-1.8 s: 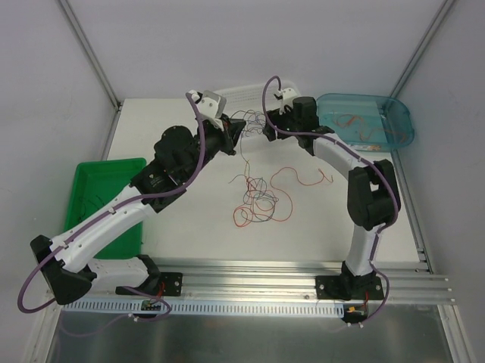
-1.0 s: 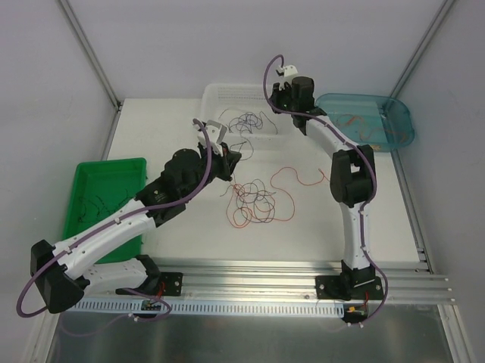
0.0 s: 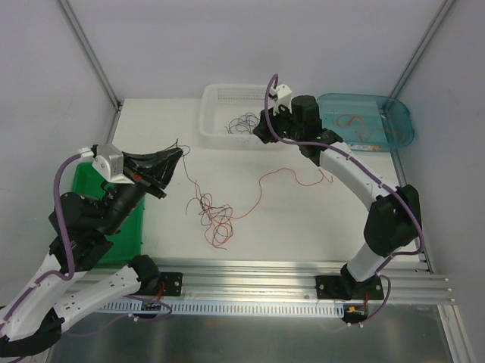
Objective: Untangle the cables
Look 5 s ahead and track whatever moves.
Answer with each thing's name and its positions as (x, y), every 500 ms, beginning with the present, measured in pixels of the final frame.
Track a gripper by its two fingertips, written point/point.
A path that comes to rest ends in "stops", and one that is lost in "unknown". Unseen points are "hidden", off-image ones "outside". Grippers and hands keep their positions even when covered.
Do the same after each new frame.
purple cable: (215, 216) (211, 218) (204, 217) (237, 193) (285, 158) (348, 95) (325, 79) (275, 89) (258, 124) stops
red cable: (261, 194) (254, 200) (254, 200) (270, 190) (281, 180) (268, 191) (263, 194) stops
red cable: (214, 220) (204, 224) (201, 226) (219, 208) (233, 187) (206, 214) stops
black cable: (191, 178) (185, 196) (175, 204) (174, 202) (175, 199) (166, 211) (171, 209) (181, 217) stops
black cable: (217, 223) (212, 222) (208, 223) (241, 206) (261, 185) (243, 215) (236, 218) stops
robot's left gripper: (181, 148)/(182, 148) (186, 180)/(187, 180) (181, 185)/(182, 185) (172, 180)/(173, 180) (146, 179)/(147, 178) (143, 183)/(144, 183) (174, 184)/(174, 184) (204, 213)/(204, 213) (205, 213)/(205, 213) (203, 208)/(203, 208) (202, 206)/(202, 206)
robot's right gripper: (255, 130)/(263, 126) (238, 189)/(247, 184) (208, 220)/(218, 209) (216, 221)/(216, 221) (329, 140)/(329, 140) (382, 82)/(382, 82) (347, 70)/(347, 70) (285, 84)/(285, 84) (262, 101)/(272, 103) (275, 148)/(293, 147) (261, 201)/(277, 198)

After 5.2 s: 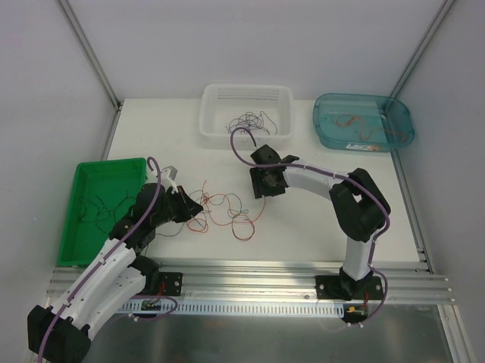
red cable: (263, 194) (266, 190) (285, 168) (313, 139) (320, 139) (289, 155) (287, 160) (289, 175) (284, 197) (270, 202) (263, 203)
red cable: (206, 213) (208, 211) (224, 207) (249, 205) (253, 194) (288, 198) (282, 200) (277, 202) (271, 207) (264, 209) (262, 211)
black cable: (182, 216) (182, 215) (187, 209) (197, 206) (210, 216) (257, 230) (258, 232) (258, 234) (259, 238) stops
black cable: (236, 218) (240, 214) (256, 199) (257, 197) (265, 190) (290, 195) (284, 194) (272, 196) (261, 199) (253, 204) (249, 207)
robot's left gripper: (202, 206)/(202, 206) (199, 205)/(199, 205) (181, 205)/(181, 204) (181, 208)/(181, 208) (186, 206)/(205, 202) (233, 185)/(248, 192) (266, 186)/(285, 197) (274, 189)/(277, 190) (262, 190)/(262, 190) (254, 197)/(255, 197) (253, 199)/(254, 199)
robot's right gripper: (258, 197)/(271, 195) (265, 192)/(265, 192) (326, 102)/(326, 102) (372, 80)/(372, 80) (344, 81)/(344, 81) (303, 122)/(303, 122) (304, 125)/(304, 125) (310, 127)/(310, 127) (290, 167)/(303, 163) (270, 211)/(278, 203) (260, 214)/(267, 207)

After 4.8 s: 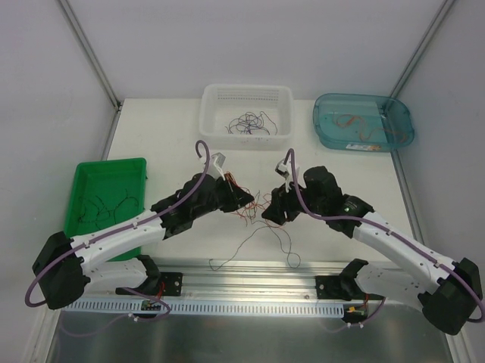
red cable: (264, 203) (261, 204) (254, 200) (254, 205) (254, 209) (255, 209) (256, 208) (256, 208) (252, 207) stops
red cable: (261, 210) (265, 214) (279, 210) (318, 165) (335, 122) (340, 122) (345, 124) stops
black cable: (258, 242) (258, 242) (252, 238) (242, 229) (236, 223) (236, 225) (234, 227) (233, 227) (236, 230) (240, 230) (241, 230)
black cable: (250, 206) (247, 209) (217, 212) (202, 210) (194, 211) (201, 214) (208, 216) (211, 216) (212, 213) stops
robot's left gripper: (253, 197)/(253, 197) (250, 196)/(251, 196) (227, 196)/(227, 196) (203, 206)/(204, 206) (207, 210)/(208, 210) (217, 216)/(218, 216) (220, 215)/(221, 214) (222, 210)/(222, 210) (222, 204)/(223, 204) (222, 200)/(223, 200) (215, 203)/(224, 197)
robot's right gripper: (262, 215)/(270, 207) (260, 209)/(260, 209) (283, 193)/(283, 193) (337, 127)/(337, 127) (364, 97)/(364, 97) (369, 81)/(369, 81) (353, 107)/(367, 109) (270, 152)/(283, 146) (229, 215)/(237, 206) (221, 215)/(225, 210) (230, 213)/(230, 213)

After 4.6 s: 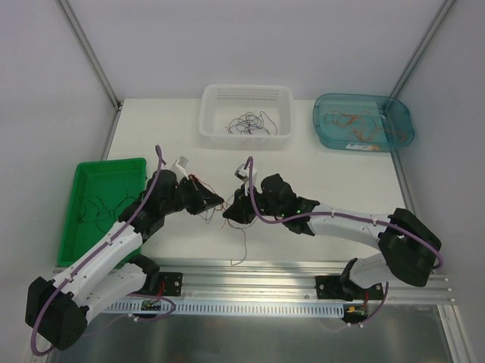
black cable: (241, 230) (241, 230) (241, 230) (242, 230) (242, 230) (242, 230) (243, 231) (244, 231) (250, 231) (255, 232) (258, 234)
black cable: (211, 210) (214, 210) (216, 210) (218, 210) (217, 214) (219, 215) (221, 216) (223, 217) (221, 229) (218, 235) (213, 236)
robot's left gripper: (222, 199)/(223, 199) (214, 205)/(223, 199) (224, 209)/(231, 208) (228, 208)/(230, 208) (227, 203)/(230, 202) (225, 204)/(226, 204) (226, 209)/(227, 209) stops
robot's right gripper: (223, 214)/(224, 213) (230, 212)/(230, 212) (230, 215)/(230, 215) (229, 219)/(229, 219) (227, 221)/(227, 221) (237, 216)/(237, 216) (241, 219)/(245, 215) (229, 217)/(234, 211) (232, 208)/(232, 208) (244, 207)/(249, 203) (237, 220)/(243, 213)

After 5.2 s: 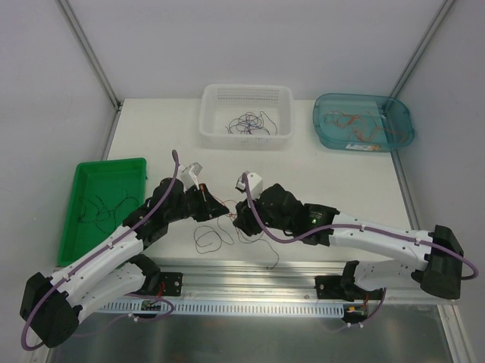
red cable: (252, 209) (250, 209) (246, 208) (244, 200) (237, 187) (246, 190) stops
black cable: (259, 234) (257, 234) (254, 234) (278, 219) (300, 216) (298, 219) (294, 221) stops
black cable: (211, 236) (211, 234) (209, 231) (210, 231) (213, 231) (213, 231) (213, 231) (213, 229) (207, 211) (155, 158) (128, 185)
robot's left gripper: (228, 209)/(228, 209) (228, 208)/(228, 208) (217, 199)/(218, 199) (196, 184)/(196, 183) (186, 166)/(186, 166) (213, 169)/(214, 169) (212, 188)/(235, 190) (210, 227)/(232, 233) (217, 203)/(218, 203) (140, 155)/(140, 154) (108, 199)/(120, 193)
robot's right gripper: (234, 222)/(240, 216) (232, 223)/(232, 223) (232, 240)/(232, 240) (304, 187)/(304, 187) (322, 188)/(322, 188) (312, 215)/(321, 214) (306, 207)/(323, 205) stops

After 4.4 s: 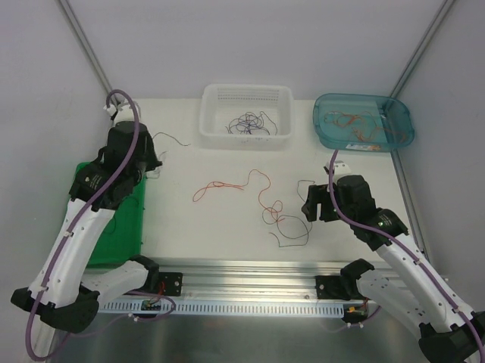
black cable: (294, 221) (294, 221) (294, 221) (293, 221) (293, 221) (291, 221) (275, 215) (217, 169) (133, 161) (116, 199) (118, 208)
black cable: (159, 154) (132, 181) (105, 208) stops
robot's left gripper: (151, 152)/(152, 152) (111, 196)/(116, 194) (163, 188)/(189, 181) (253, 209)/(278, 213) (259, 216)/(275, 220) (264, 216)/(272, 220) (259, 208)/(260, 208) (197, 145)/(197, 145) (101, 131)/(102, 131) (74, 164)/(75, 164) (93, 203)/(120, 187)
robot's right gripper: (303, 208)/(324, 205) (303, 209)/(324, 205) (305, 215)/(325, 212) (308, 214)/(329, 212) (310, 217)/(330, 215) (309, 218)/(330, 217) (309, 219)/(330, 217) (307, 218)/(328, 216) (306, 219)/(326, 217) (301, 219)/(321, 217) (281, 217)/(300, 212)

